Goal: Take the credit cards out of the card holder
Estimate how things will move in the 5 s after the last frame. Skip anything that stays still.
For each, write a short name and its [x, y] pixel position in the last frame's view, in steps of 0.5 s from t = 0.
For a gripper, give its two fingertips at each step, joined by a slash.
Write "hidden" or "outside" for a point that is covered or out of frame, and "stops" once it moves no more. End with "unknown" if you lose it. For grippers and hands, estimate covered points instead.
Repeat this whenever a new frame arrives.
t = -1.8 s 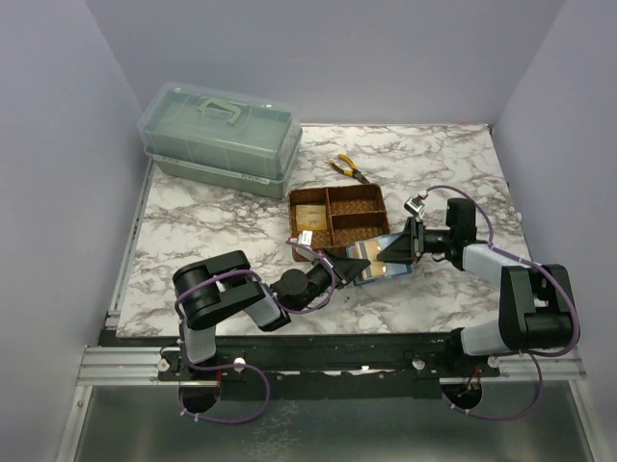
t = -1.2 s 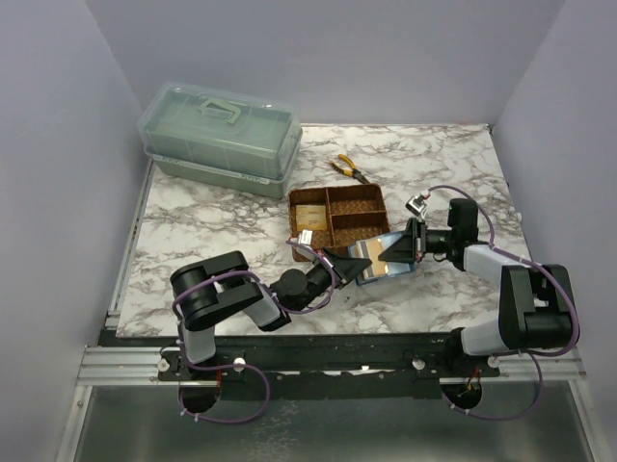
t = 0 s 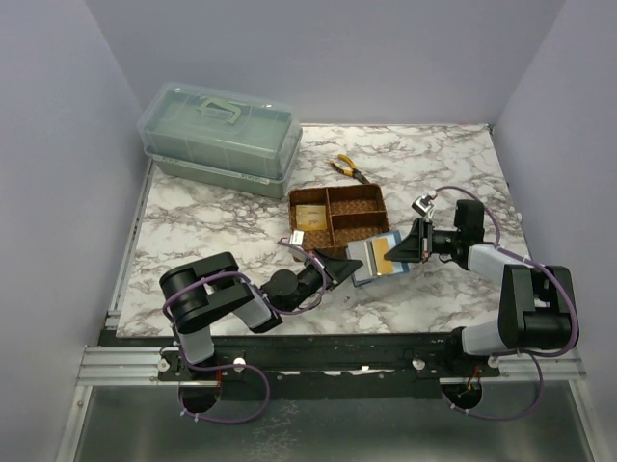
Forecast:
blue card holder: [378, 259] [362, 269] [362, 269] [374, 279] stops
brown wicker tray: [339, 220] [339, 220] [339, 220] [339, 220] [337, 223] [330, 228] stops
left gripper: [363, 262]/[362, 265] [359, 263]/[358, 266] [362, 266]/[361, 269] [372, 271]/[371, 274] [371, 274]/[370, 277] [365, 276]/[363, 281] [371, 267]/[368, 275] [378, 259]/[375, 266] [385, 255]/[382, 260] [387, 256]/[386, 259] [382, 260]/[381, 263]

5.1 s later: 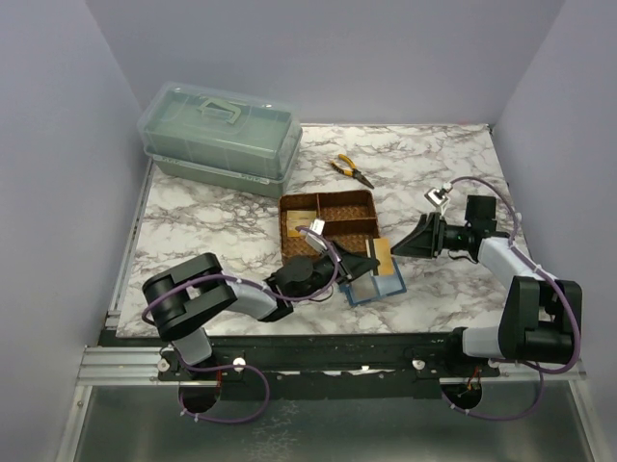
gold card with black stripe: [380, 257] [352, 251] [310, 238] [288, 232] [286, 228] [288, 220] [290, 220] [293, 220] hidden hidden [300, 225]
left gripper: [381, 261]/[380, 264] [353, 256]/[352, 259] [312, 242]/[311, 245] [290, 235]/[289, 238] [289, 230]/[288, 232] [292, 222]/[291, 225] [294, 220]/[294, 223] [296, 217]/[297, 221] [296, 215]/[301, 221] [295, 212]/[306, 223] [300, 215]/[298, 235]

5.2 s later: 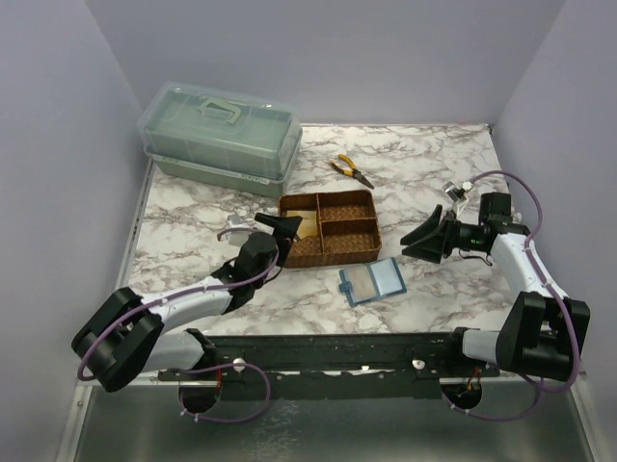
left gripper: [303, 218]/[291, 243] [289, 227]/[285, 249] [291, 240]/[285, 259] [296, 251]/[291, 269] [303, 264]/[298, 280] [312, 274]/[303, 289] [317, 277]/[307, 291] [323, 278]/[311, 293] [333, 278]/[321, 291] [346, 276]/[337, 288] [357, 278]/[348, 289]
right gripper: [400, 242]/[402, 253] [401, 242]/[402, 254] [401, 242]/[402, 256] [399, 242]/[400, 264] [383, 255]/[388, 285] [363, 273]/[371, 308] [364, 273]/[369, 307] [365, 273]/[367, 303] [365, 278]/[366, 295] [362, 283]/[363, 290] [369, 276]/[370, 282]

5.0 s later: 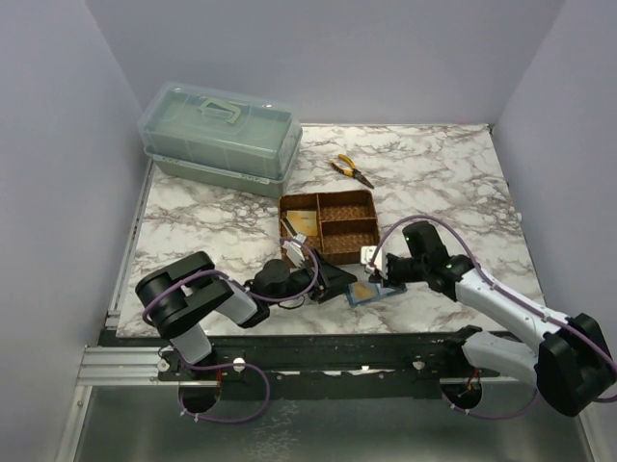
left gripper: [357, 278]/[348, 289] [364, 280]/[354, 291] [367, 279]/[358, 290] [369, 277]/[361, 287] [357, 275]/[346, 287] [345, 273]/[331, 288] [348, 273]/[335, 288] [352, 272]/[339, 288] [357, 266]/[352, 282] [361, 264]/[357, 281] [365, 264]/[361, 281]
right gripper: [369, 276]/[370, 282] [380, 274]/[386, 283] [380, 270]/[396, 284] [379, 269]/[396, 289] [369, 278]/[374, 303] [359, 283]/[366, 308] [361, 281]/[366, 301] [362, 278]/[366, 294] [365, 278]/[369, 292] [367, 277]/[370, 291] [370, 277]/[374, 290]

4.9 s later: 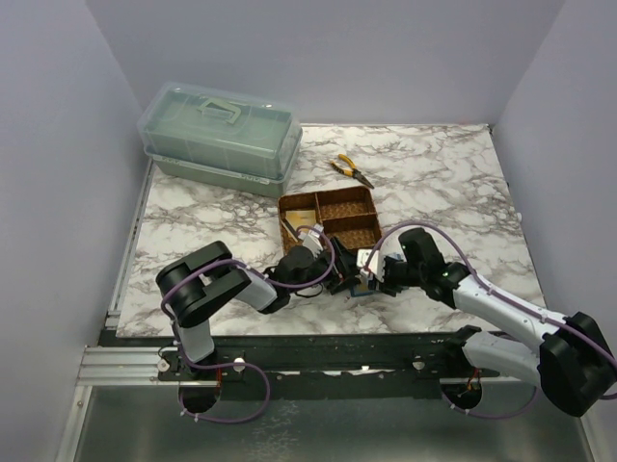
left gripper: [363, 264]/[361, 281] [371, 264]/[363, 282] [378, 266]/[364, 282] [378, 268]/[367, 281] [378, 269]/[369, 281] [379, 271]/[373, 279] [380, 272]/[377, 276] [380, 273]/[378, 277] stops
right gripper: [369, 277]/[373, 291] [372, 277]/[376, 288] [379, 273]/[386, 281] [379, 273]/[385, 280] [381, 272]/[385, 278] [386, 269]/[391, 276] [389, 269]/[392, 276] [390, 270]/[394, 277] stops

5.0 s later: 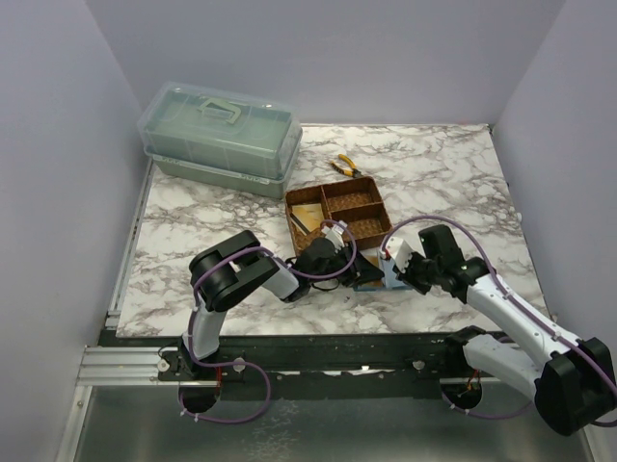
right gripper: [393, 270]/[397, 278] [393, 270]/[397, 278] [391, 271]/[400, 282] [388, 267]/[397, 286] [386, 258]/[386, 285] [381, 259]/[383, 292] [378, 259]/[380, 295] [379, 257]/[379, 292] [379, 252]/[378, 288] stops

